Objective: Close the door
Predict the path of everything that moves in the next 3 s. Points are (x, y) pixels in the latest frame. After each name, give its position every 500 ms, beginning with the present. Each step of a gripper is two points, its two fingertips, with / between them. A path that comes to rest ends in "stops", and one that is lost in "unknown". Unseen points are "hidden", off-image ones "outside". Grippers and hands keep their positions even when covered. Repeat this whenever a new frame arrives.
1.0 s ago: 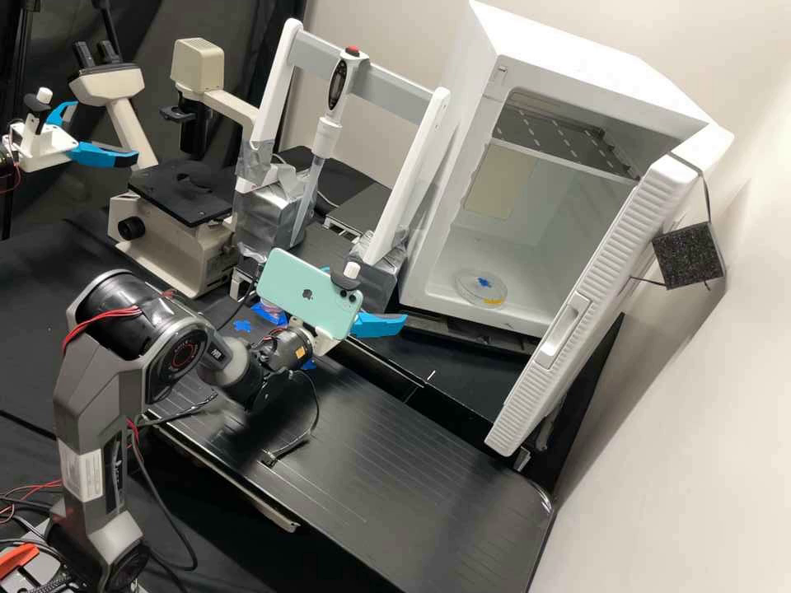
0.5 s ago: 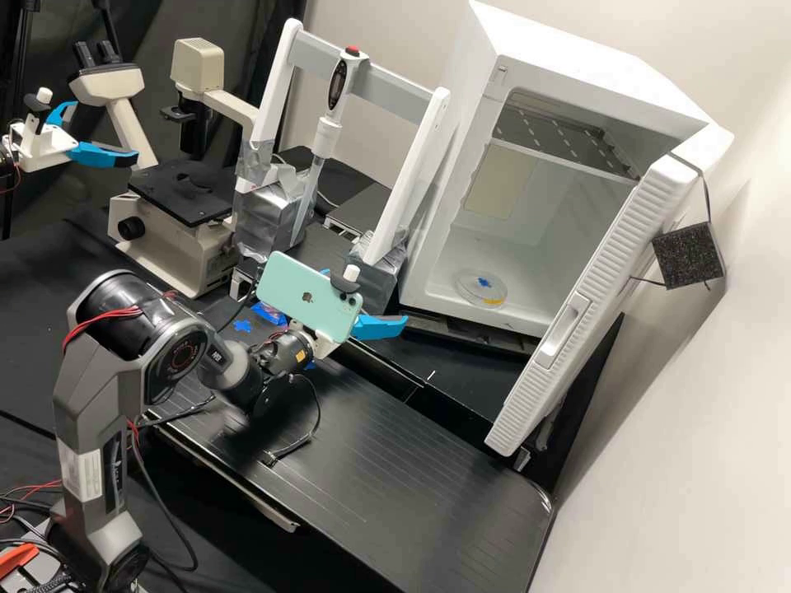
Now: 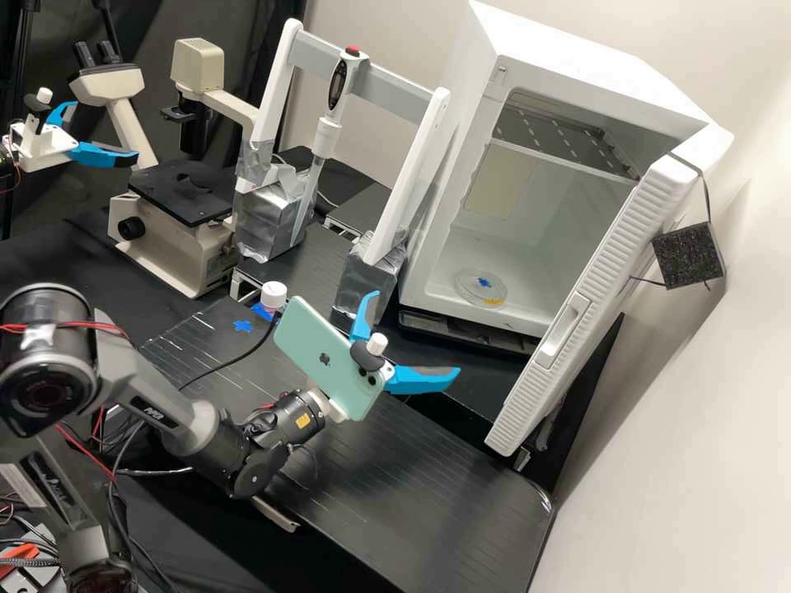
white incubator door: (611, 289) (611, 289) (611, 289) (607, 286) (594, 269) (573, 239) (559, 222)
robot's right gripper: (453, 374)/(361, 290) (529, 450)/(449, 329) (570, 460)/(495, 338) (561, 425)/(477, 319) (519, 391)/(428, 293) (464, 313)/(357, 241) (455, 279)/(343, 218)

